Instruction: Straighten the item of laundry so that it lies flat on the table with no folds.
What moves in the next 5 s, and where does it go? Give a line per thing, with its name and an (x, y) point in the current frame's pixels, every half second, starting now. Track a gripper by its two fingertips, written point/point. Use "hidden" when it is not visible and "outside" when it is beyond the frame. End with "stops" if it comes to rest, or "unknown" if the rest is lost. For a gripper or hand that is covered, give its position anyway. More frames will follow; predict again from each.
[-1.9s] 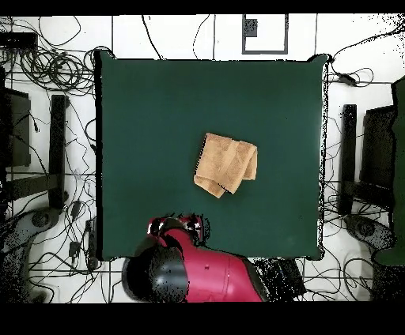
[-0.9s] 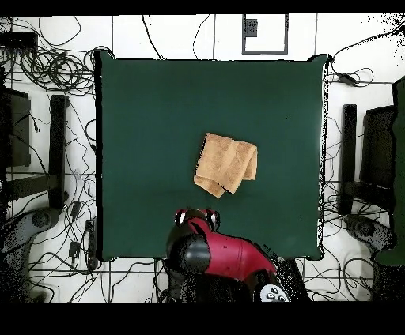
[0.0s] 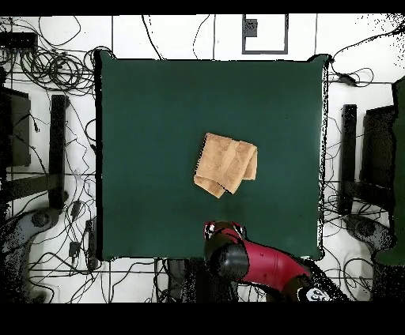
gripper: (217, 221)/(229, 222) (214, 225)/(226, 226) (215, 222)/(228, 223) (219, 223)/(232, 223) (218, 217)/(230, 218) (214, 215)/(226, 216) (213, 217)/(224, 218) (219, 215)/(230, 216) (226, 206)/(237, 207) (229, 200)/(241, 201) (232, 197)/(243, 198)

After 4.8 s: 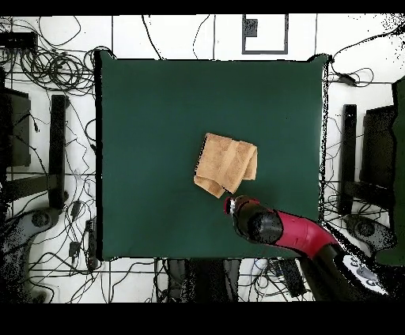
tan towel: (226, 163) (226, 163) (226, 163) (226, 163) (226, 162) (226, 162) (226, 162) (226, 161) (226, 160) (227, 156) (229, 149)
gripper: (231, 198)/(242, 199) (231, 196)/(243, 197) (226, 195)/(238, 195) (221, 193)/(233, 193) (221, 183)/(233, 183) (222, 181)/(234, 182) (223, 180)/(234, 181) (227, 179)/(238, 180) (232, 165)/(244, 166) (231, 145)/(244, 146) (231, 130)/(244, 131)

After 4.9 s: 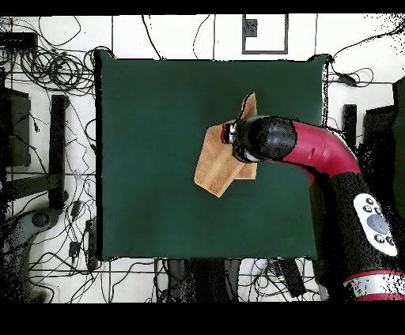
tan towel: (229, 150) (232, 141) stops
gripper: (231, 132)/(244, 133) (233, 121)/(246, 123) (232, 118)/(246, 120) (242, 123)/(255, 125) (252, 125)/(264, 128) (241, 135)/(252, 138) (236, 141)/(248, 143) (235, 142)/(247, 144) (238, 143)/(249, 145) (240, 146)/(250, 149) (240, 150)/(251, 152)

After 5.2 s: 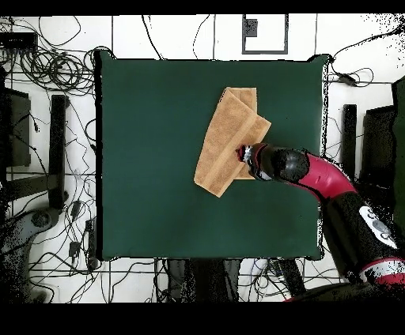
gripper: (240, 150)/(251, 152) (245, 148)/(255, 150) (255, 146)/(266, 149) (255, 147)/(266, 149) (250, 151)/(260, 153) (248, 151)/(258, 153) (248, 151)/(258, 153) (248, 151)/(258, 153) (252, 151)/(252, 151) (251, 150)/(251, 150) (249, 149)/(249, 149)

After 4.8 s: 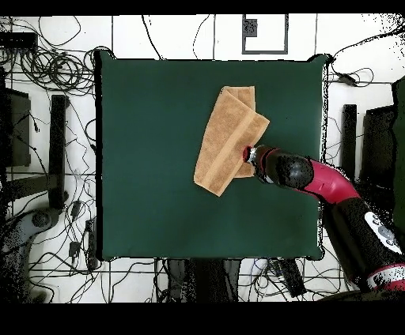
tan towel: (230, 139) (226, 137) (222, 136) (220, 135) stops
gripper: (250, 149)/(250, 149) (245, 145)/(245, 145) (239, 143)/(239, 143) (237, 143)/(237, 143) (236, 146)/(236, 146) (232, 147)/(232, 147) (227, 147)/(227, 147) stops

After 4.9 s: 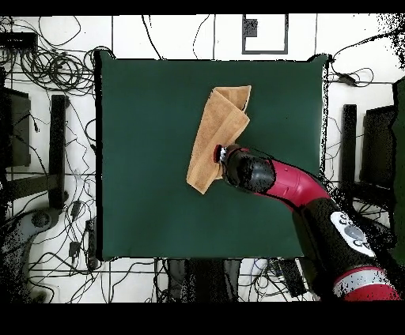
gripper: (227, 148)/(227, 148) (215, 148)/(227, 149) (216, 148)/(229, 150) (220, 149)/(232, 151) (231, 162)/(241, 166) (232, 161)/(242, 164) (229, 159)/(239, 162) (232, 155)/(243, 158) (231, 156)/(242, 159) (229, 150)/(239, 154) (225, 148)/(235, 151)

